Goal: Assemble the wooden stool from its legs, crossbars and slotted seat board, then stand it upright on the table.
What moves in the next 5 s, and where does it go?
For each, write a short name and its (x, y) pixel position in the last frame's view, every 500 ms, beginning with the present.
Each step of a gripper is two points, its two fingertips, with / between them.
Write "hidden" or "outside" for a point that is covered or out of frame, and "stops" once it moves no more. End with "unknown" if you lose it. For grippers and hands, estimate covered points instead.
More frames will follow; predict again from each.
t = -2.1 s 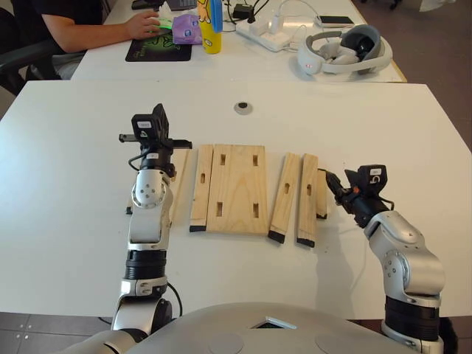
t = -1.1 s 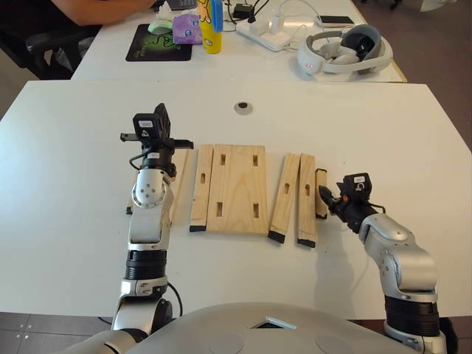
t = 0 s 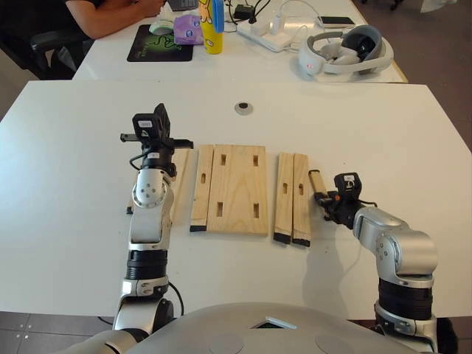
short wooden crossbar: (320, 192) (293, 144) (268, 107) (249, 113) (244, 116) (215, 131) (193, 144) (185, 155) (187, 159) stops
left gripper: (159, 105)/(163, 103) (200, 90)/(204, 88) (239, 82)/(243, 81) (248, 96)/(254, 94) (237, 102)/(243, 100) (203, 117)/(209, 115) (180, 131)/(186, 129) (173, 142)/(180, 140) (176, 146)/(182, 145) stops
right gripper: (315, 195)/(329, 192) (288, 150)/(303, 145) (262, 116)/(277, 110) (245, 124)/(260, 116) (251, 128)/(266, 119) (279, 142)/(293, 136) (294, 152)/(308, 148) (291, 152)/(304, 148) (285, 150)/(297, 146) (281, 151)/(294, 146) (277, 150)/(290, 145)

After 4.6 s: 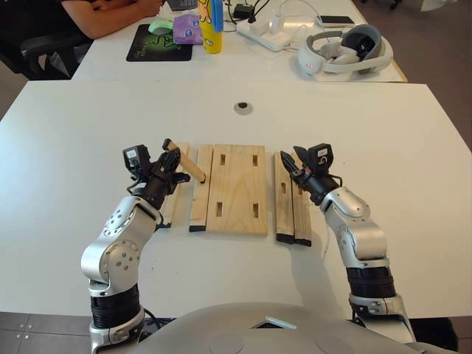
short wooden crossbar: (185, 161) (187, 160) (193, 159) (198, 159) stops
left gripper: (173, 150)/(178, 148) (177, 148)/(183, 146) (186, 146)/(194, 145) (193, 146)/(201, 145) (191, 150)/(206, 150) (185, 134)/(206, 136) (181, 60)/(195, 62) (199, 78)/(203, 77) (206, 99)/(210, 99) (205, 78)/(210, 78) (204, 57)/(209, 56)
right gripper: (281, 151)/(294, 146) (276, 150)/(288, 145) (268, 150)/(281, 144) (267, 153)/(280, 148) (266, 154)/(279, 148) (264, 157)/(275, 151) (254, 171)/(260, 167) (240, 180)/(243, 178) stops

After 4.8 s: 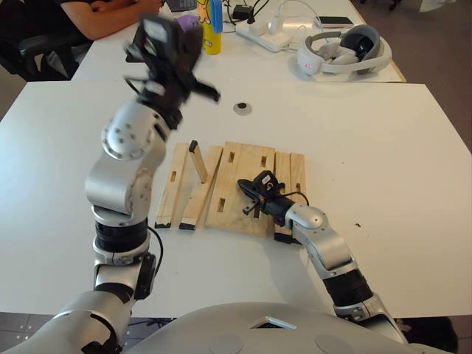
short wooden crossbar: (198, 162) (200, 162) (199, 162) (198, 162) (198, 162) (198, 162) (198, 162) (198, 162) (198, 161) (190, 128) (192, 63)
slotted wooden leg: (202, 187) (202, 187) (202, 187) (202, 187) (202, 187) (202, 187) (202, 187) (202, 187) (203, 186) (204, 151) (226, 92)
left gripper: (197, 28)/(202, 27) (215, 100)/(219, 100) (135, 58)/(156, 66) (148, 165)/(178, 167) (167, 177)/(194, 180) (182, 187)/(206, 191) (184, 191)/(207, 194) (187, 196)/(209, 201) (189, 199)/(207, 204) (189, 171)/(204, 174) (204, 124)/(218, 129)
right gripper: (237, 181)/(240, 179) (236, 182)/(239, 180) (240, 179)/(243, 177) (266, 167)/(270, 166) (271, 154)/(274, 153) (274, 144)/(278, 142) (274, 143)/(278, 142) (273, 144)/(276, 142) (272, 143)/(276, 142) (274, 143)/(278, 142) (292, 117)/(297, 114)

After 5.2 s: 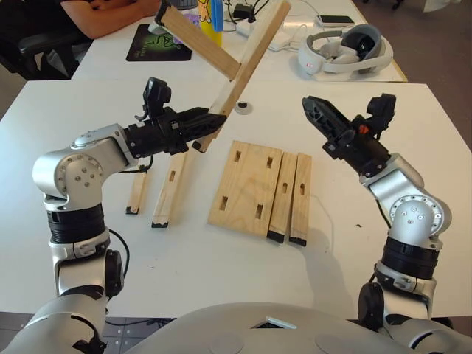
short wooden crossbar: (198, 41) (213, 44) (233, 63) (234, 70) (238, 73) (239, 84) (246, 79) (246, 78) (249, 76) (251, 79) (253, 80)
slotted wooden leg: (242, 75) (268, 80) (287, 106) (285, 116) (285, 123) (280, 127) (284, 122) (285, 121) (288, 120) (291, 123) (294, 125)
left gripper: (215, 110)/(226, 118) (222, 122)/(232, 132) (235, 141)/(242, 154) (231, 147)/(239, 162) (230, 144)/(236, 158) (227, 134)/(228, 146) (220, 147)/(222, 160) (221, 148)/(223, 161) (222, 148)/(225, 161) (223, 149)/(226, 162) (226, 151)/(229, 164)
right gripper: (302, 100)/(309, 96) (313, 66)/(334, 55) (292, 78)/(307, 70) (298, 81)/(311, 77) (300, 90)/(309, 91) (294, 98)/(299, 100) (301, 94)/(305, 96) (301, 93)/(305, 94) (305, 91)/(310, 94) (307, 94)/(312, 97) (310, 97)/(315, 99)

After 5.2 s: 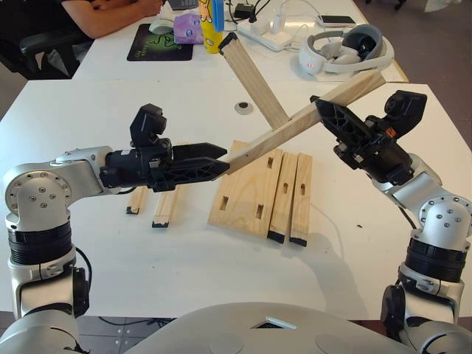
left gripper: (227, 151)/(229, 165) (229, 152)/(232, 167) (230, 153)/(233, 168) (232, 154)/(235, 169) (233, 155)/(236, 170) (234, 155)/(237, 170) (232, 153)/(235, 167) (231, 150)/(235, 163) (230, 147)/(234, 160) (231, 145)/(235, 156) (235, 143)/(238, 154)

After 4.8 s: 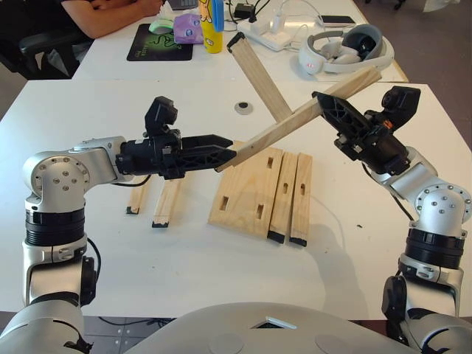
short wooden crossbar: (260, 77) (266, 76) (278, 71) (290, 67) (299, 62) (294, 68) (340, 72) (316, 79) (292, 86) (279, 67) (266, 48)
slotted wooden leg: (298, 119) (304, 119) (315, 115) (327, 112) (333, 105) (326, 108) (368, 117) (338, 110) (308, 104) (302, 90) (296, 76)
left gripper: (233, 142)/(237, 153) (237, 143)/(240, 156) (245, 139)/(250, 151) (254, 136)/(259, 147) (263, 128)/(270, 136) (262, 126)/(269, 134) (298, 131)/(306, 139) (233, 107)/(248, 112) (169, 83)/(190, 86) (172, 56)/(195, 62) (174, 29)/(200, 38)
right gripper: (313, 93)/(317, 94) (319, 92)/(325, 93) (332, 89)/(338, 90) (344, 87)/(351, 86) (350, 82)/(358, 80) (342, 84)/(349, 82) (389, 95)/(398, 94) (352, 92)/(356, 90) (315, 89)/(314, 86) (307, 74)/(311, 72) (299, 58)/(307, 59)

